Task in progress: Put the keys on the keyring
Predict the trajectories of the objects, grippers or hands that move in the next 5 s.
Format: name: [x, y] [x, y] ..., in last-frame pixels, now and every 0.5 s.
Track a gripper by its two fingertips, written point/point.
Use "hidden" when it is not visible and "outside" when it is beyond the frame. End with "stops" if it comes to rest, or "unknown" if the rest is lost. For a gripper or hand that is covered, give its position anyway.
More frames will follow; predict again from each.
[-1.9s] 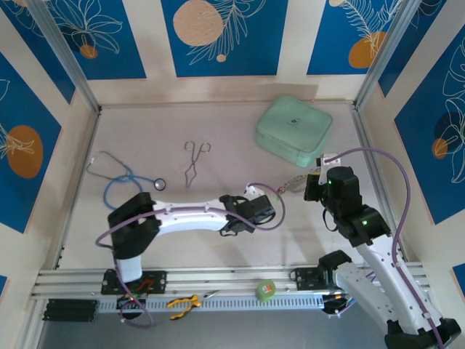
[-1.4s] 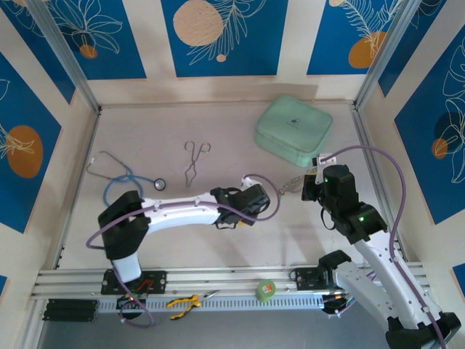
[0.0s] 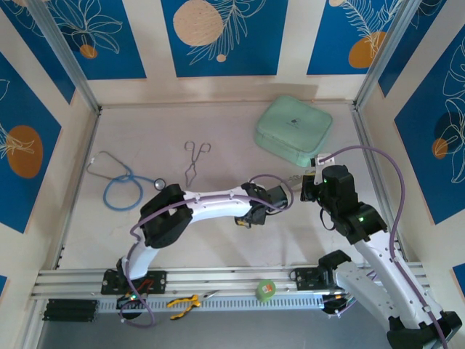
large metal keyring: [296, 183] [296, 183] [295, 184] [293, 185] [291, 185] [291, 185] [291, 185] [290, 186] [280, 190] [250, 210] [233, 225]
key with yellow tag: [241, 223] [241, 223] [240, 223] [238, 223] [237, 223] [237, 223] [237, 223] [236, 222] [231, 212] [217, 208] [214, 211]
key with green tag: hidden hidden hidden hidden [274, 197] [274, 197] [274, 197] [273, 197] [265, 201] [238, 230] [238, 249]
robot's left gripper: [243, 214]/[251, 216] [243, 214]/[247, 215] [238, 212]/[238, 212] [227, 222]/[228, 222] [229, 228]/[230, 229] [229, 232]/[230, 232] [228, 232]/[230, 234] [228, 232]/[229, 232] [220, 214]/[220, 214] [200, 204]/[200, 205] [205, 207]/[205, 207]
robot's right gripper: [308, 176]/[308, 176] [308, 176]/[308, 176] [308, 176]/[308, 176] [305, 177]/[305, 177] [304, 177]/[304, 177] [303, 177]/[303, 177] [303, 177]/[303, 177] [303, 178]/[303, 177] [292, 181]/[292, 181] [255, 197]/[255, 197] [237, 218]/[237, 218]

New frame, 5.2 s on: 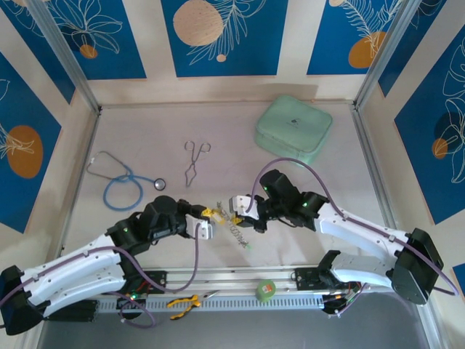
large metal keyring: [232, 224] [236, 219] [238, 217] [244, 218] [245, 219] [240, 221] [233, 226] [225, 230] [219, 230] stops
key with yellow tag: [217, 217] [210, 225] [206, 230] [206, 232] [206, 233] hidden hidden [212, 216] [212, 220] stops
key with green tag: [247, 246] [236, 237] [227, 237] [242, 244] [247, 246] [235, 245] [232, 253] [227, 258] [220, 258] [223, 259] [227, 256]
robot's left gripper: [209, 211]/[209, 211] [202, 208]/[202, 209] [195, 227]/[196, 228] [196, 226]/[197, 230] [197, 228]/[197, 228] [202, 212]/[202, 213] [210, 211]/[210, 211] [215, 217]/[215, 217] [217, 219]/[217, 219] stops
robot's right gripper: [233, 220]/[233, 220] [241, 206]/[241, 206] [247, 206]/[247, 206] [248, 208]/[249, 208] [249, 208]/[249, 208] [247, 211]/[247, 211] [237, 220]/[237, 219] [226, 222]/[226, 222] stops

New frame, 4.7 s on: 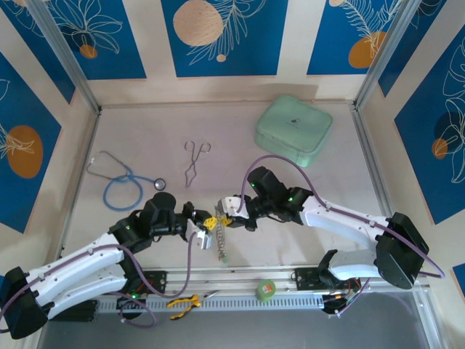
large metal keyring: [220, 231] [221, 229] [219, 228] [218, 225] [218, 225] [218, 227] [219, 229] [219, 229] [218, 229] [215, 227] [208, 221]
key with green tag: [224, 259] [228, 255] [222, 255] [218, 252] [220, 251] [221, 253] [222, 254] [223, 256] [222, 256] [215, 254] hidden
robot's left gripper: [216, 220]/[216, 221] [215, 222]/[215, 222] [215, 221]/[215, 221] [207, 217]/[206, 226] [211, 220]/[212, 229] [213, 218]/[214, 226] [212, 216]/[214, 224] [214, 218]/[215, 224] [214, 219]/[215, 223] [214, 221]/[214, 221] [203, 201]/[203, 201]
robot's right gripper: [223, 221]/[223, 221] [223, 220]/[222, 220] [222, 218]/[222, 218] [221, 214]/[221, 214] [220, 217]/[220, 217] [220, 219]/[220, 219] [219, 220]/[219, 220] [219, 222]/[219, 221] [219, 222]/[219, 222] [219, 221]/[218, 215] [229, 209]/[231, 201]

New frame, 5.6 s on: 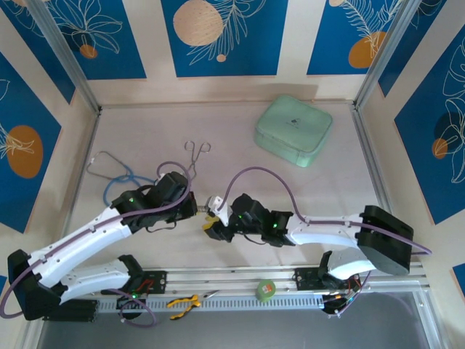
large metal keyring: [195, 211] [193, 218] [191, 221] [190, 224] [191, 225] [195, 226] [195, 226] [195, 227] [197, 226] [202, 226] [216, 225]
key with yellow tag: hidden hidden hidden hidden hidden [190, 230] [190, 230] [190, 230] [190, 231] [197, 234] [217, 235]
key with green tag: hidden hidden hidden hidden hidden hidden hidden [214, 217] [214, 216] [215, 212] [219, 207]
robot's left gripper: [193, 206]/[194, 206] [194, 214]/[194, 214] [195, 216]/[195, 216] [194, 219]/[194, 218] [191, 221]/[191, 221] [190, 225]/[190, 224] [191, 225]/[191, 225] [191, 225]/[191, 225] [192, 224]/[192, 224] [173, 199]/[192, 196] [195, 203]/[200, 213]
robot's right gripper: [205, 226]/[208, 219] [196, 229]/[200, 219] [198, 227]/[202, 218] [200, 223]/[200, 223] [202, 224]/[202, 223] [204, 234]/[206, 229] [197, 227]/[199, 221] [195, 227]/[197, 221] [194, 224]/[195, 224] [202, 224]/[202, 224] [220, 223]/[220, 223]

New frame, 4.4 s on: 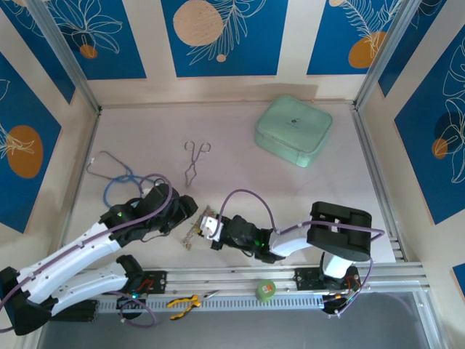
large metal keyring: [198, 226] [216, 225] [219, 228] stops
key with yellow tag: [193, 233] [216, 234] [219, 236] [220, 237] [222, 234] stops
key with green tag: [214, 213] [219, 207] [220, 209] [221, 209] [222, 207] [221, 205] stops
robot's left gripper: [178, 217]/[193, 206] [185, 196]/[195, 205] [210, 218]/[211, 225] [215, 219]/[216, 226] [218, 222]/[218, 223] [220, 222]/[220, 223] [220, 222]/[220, 223] [220, 222]/[220, 223] [219, 223]/[219, 223] [219, 223]/[219, 224] [217, 219]/[219, 225]
robot's right gripper: [198, 224]/[198, 224] [215, 222]/[215, 221] [222, 225]/[222, 225] [223, 224]/[223, 224] [223, 223]/[223, 223] [231, 222]/[232, 214] [229, 222]/[230, 215] [225, 224]/[226, 217] [222, 222]/[223, 218] stops

